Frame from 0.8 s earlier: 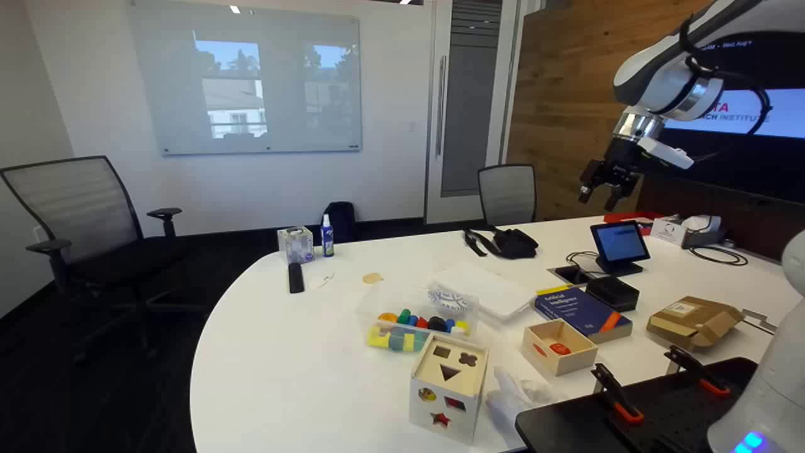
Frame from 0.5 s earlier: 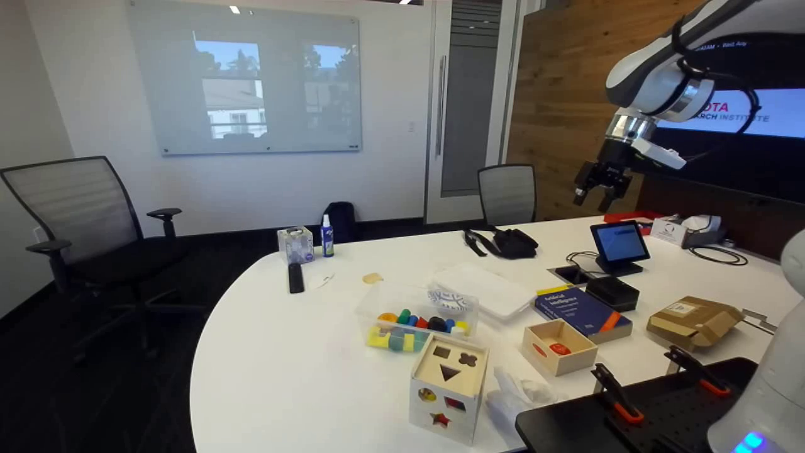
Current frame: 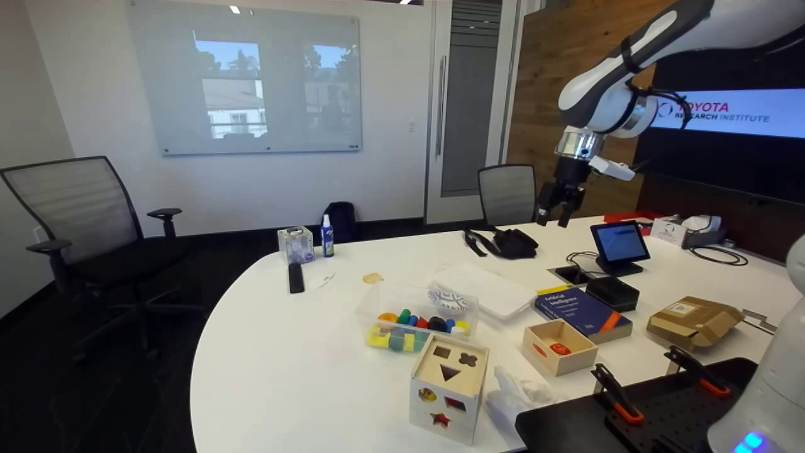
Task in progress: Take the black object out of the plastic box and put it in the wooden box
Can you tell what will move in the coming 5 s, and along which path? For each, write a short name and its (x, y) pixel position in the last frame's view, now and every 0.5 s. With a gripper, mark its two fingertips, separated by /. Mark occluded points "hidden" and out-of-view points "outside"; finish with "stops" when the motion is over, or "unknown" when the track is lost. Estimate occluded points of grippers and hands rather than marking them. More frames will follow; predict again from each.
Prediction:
black rounded object: (438, 325) (438, 325) (438, 325) (438, 325) (438, 325) (438, 325) (436, 326) (438, 310) (439, 293) (470, 273) (525, 277)
gripper: (561, 226)/(542, 225) (517, 257)/(500, 259) (474, 274)/(459, 278) (455, 291)/(444, 302) (442, 303)/(432, 317) (435, 309)/(427, 325) (430, 320)/(426, 331) (428, 320)/(426, 326) (427, 292)/(424, 298) (458, 260)/(455, 265) (524, 272)/(520, 276)

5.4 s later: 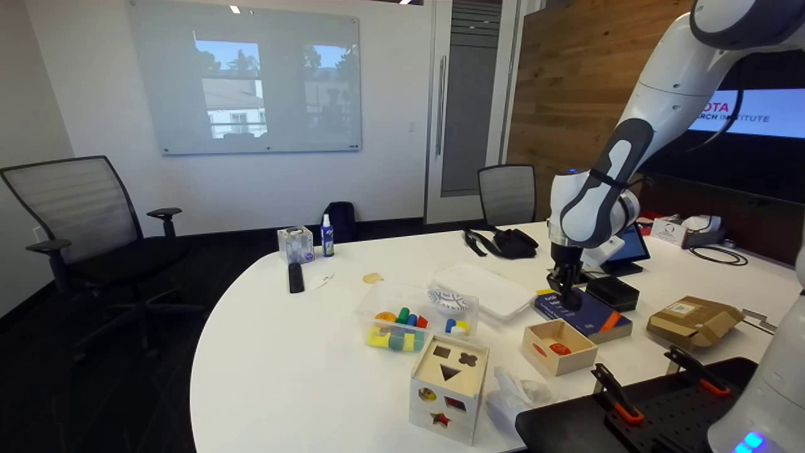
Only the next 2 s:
black rounded object: (571, 301) (566, 314) (561, 327) (557, 334) (554, 337)
gripper: (565, 295)/(561, 299) (574, 315)/(570, 319) (560, 324)/(555, 328) (547, 325)/(543, 329) (552, 325)/(540, 337)

